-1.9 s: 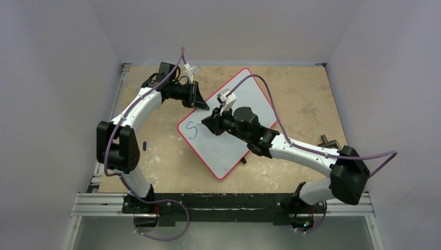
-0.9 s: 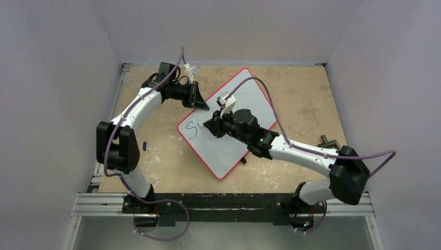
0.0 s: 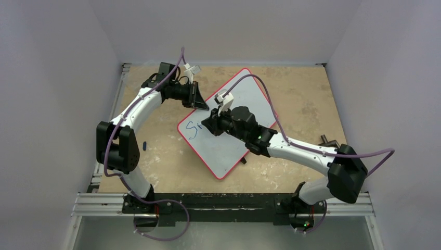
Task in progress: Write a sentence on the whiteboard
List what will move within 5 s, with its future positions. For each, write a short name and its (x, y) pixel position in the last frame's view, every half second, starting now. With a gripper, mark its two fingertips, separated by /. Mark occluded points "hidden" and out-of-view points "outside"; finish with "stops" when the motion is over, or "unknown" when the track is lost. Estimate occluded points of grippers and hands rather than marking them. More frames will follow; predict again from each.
white marker pen: (205, 122) (204, 119) (207, 119) (209, 120) (207, 117) (209, 112) (214, 113) (219, 115) (223, 111) (220, 107) (219, 105)
robot's right gripper: (204, 121)/(204, 121) (202, 116)/(203, 115) (206, 116)/(207, 116) (210, 120)/(210, 120) (206, 115)/(207, 115) (208, 110)/(208, 110) (214, 112)/(215, 112) (217, 115)/(217, 115) (224, 106)/(225, 106) (220, 104)/(220, 103) (218, 103)/(218, 103)

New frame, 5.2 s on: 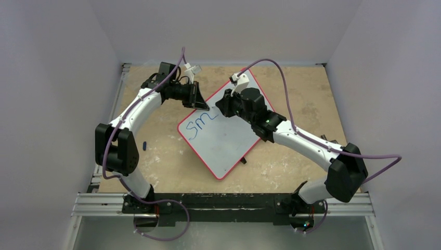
white marker pen: (218, 104) (220, 108) (221, 107) (220, 103) (218, 100) (218, 98) (221, 96) (223, 95) (222, 97) (221, 94) (223, 99)
robot's right gripper: (218, 103)/(218, 102) (220, 107)/(221, 107) (223, 111)/(224, 111) (224, 106)/(224, 106) (217, 100)/(218, 100) (216, 98)/(216, 98) (221, 93)/(222, 93) (224, 94)/(224, 94) (222, 95)/(223, 95) (221, 92)/(221, 92) (222, 97)/(223, 97)

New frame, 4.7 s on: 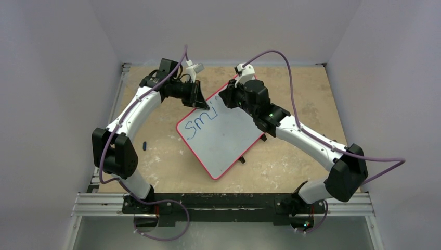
white marker pen: (221, 95) (225, 102) (226, 105) (228, 106) (228, 103) (231, 97) (234, 100) (231, 101) stops
robot's right gripper: (221, 93)/(222, 93) (224, 101)/(224, 101) (226, 105)/(227, 105) (228, 106)/(228, 105) (229, 102)/(229, 102) (230, 95)/(231, 95) (234, 98)/(234, 98) (231, 99)/(231, 99) (229, 100)/(230, 100) (230, 98)/(230, 97) (230, 93)/(230, 93)

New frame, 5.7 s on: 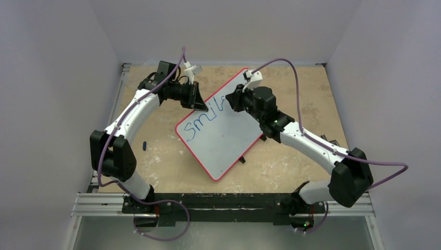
white marker pen: (228, 97) (229, 101) (233, 96) (237, 91) (241, 88) (247, 96) (244, 98) (241, 98) (240, 98) (240, 98) (235, 104)
robot's right gripper: (227, 96)/(228, 96) (228, 100)/(229, 99) (231, 102)/(232, 101) (236, 100)/(237, 100) (243, 82)/(244, 82) (250, 93)/(250, 93) (244, 96)/(245, 96) (240, 96)/(241, 96) stops

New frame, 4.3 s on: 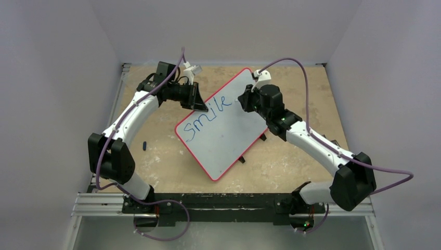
white marker pen: (240, 99) (238, 97) (228, 118) (217, 138) (207, 145) (202, 137) (204, 140) (208, 145) (209, 144) (207, 141) (208, 139)
robot's right gripper: (240, 97)/(240, 97) (238, 95)/(238, 95) (232, 122)/(233, 121) (214, 138)/(215, 138) (205, 144)/(206, 144) (200, 135)/(201, 134) (202, 137)/(203, 136) (208, 146)/(208, 145) (208, 143)/(208, 143) (204, 140)/(204, 139) (206, 136)/(206, 136)

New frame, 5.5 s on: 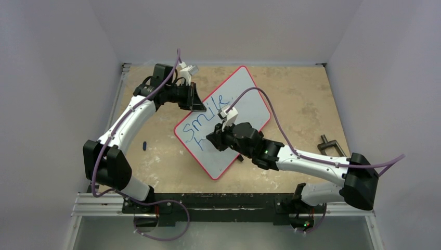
white marker pen: (209, 137) (214, 141) (212, 143) (209, 146) (210, 145) (213, 136) (214, 135) (214, 135) (216, 130) (213, 131) (212, 131)
robot's right gripper: (208, 135)/(209, 135) (213, 139)/(214, 139) (212, 141)/(213, 140) (207, 145)/(208, 145) (209, 145)/(210, 145) (212, 134)/(212, 133) (213, 134)/(213, 134) (214, 133)/(214, 133) (216, 128)/(216, 127) (212, 129)/(213, 129) (211, 130)/(211, 130)

